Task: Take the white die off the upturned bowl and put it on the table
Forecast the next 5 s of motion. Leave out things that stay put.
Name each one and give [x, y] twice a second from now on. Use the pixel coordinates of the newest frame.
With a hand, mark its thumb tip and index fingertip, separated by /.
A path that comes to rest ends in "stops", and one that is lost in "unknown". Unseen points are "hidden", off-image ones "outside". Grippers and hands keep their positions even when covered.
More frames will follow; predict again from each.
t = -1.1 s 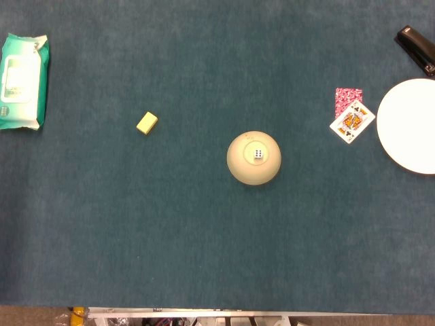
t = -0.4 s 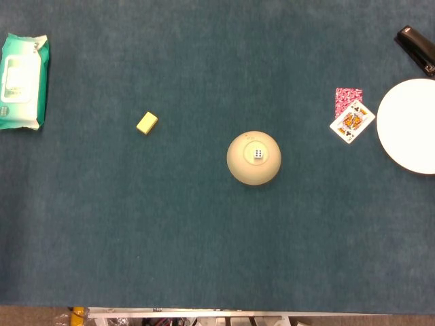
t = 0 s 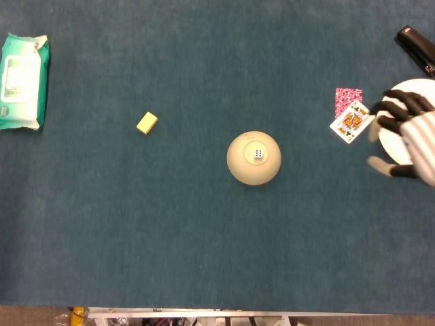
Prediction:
white die: [258, 154] [258, 154] [258, 154] [258, 154] [256, 153] [254, 151] [260, 143] [265, 137] [224, 130] [196, 221] [196, 237]
robot hand: [369, 160]/[372, 140] [304, 156]/[301, 140] [281, 157]/[275, 142] [266, 160]/[260, 145] [260, 159]/[254, 145] [257, 156]/[252, 146] [263, 148]/[259, 137] [273, 139]/[267, 122] [259, 115]/[245, 72] [279, 112]/[261, 62] [371, 114]/[360, 58]

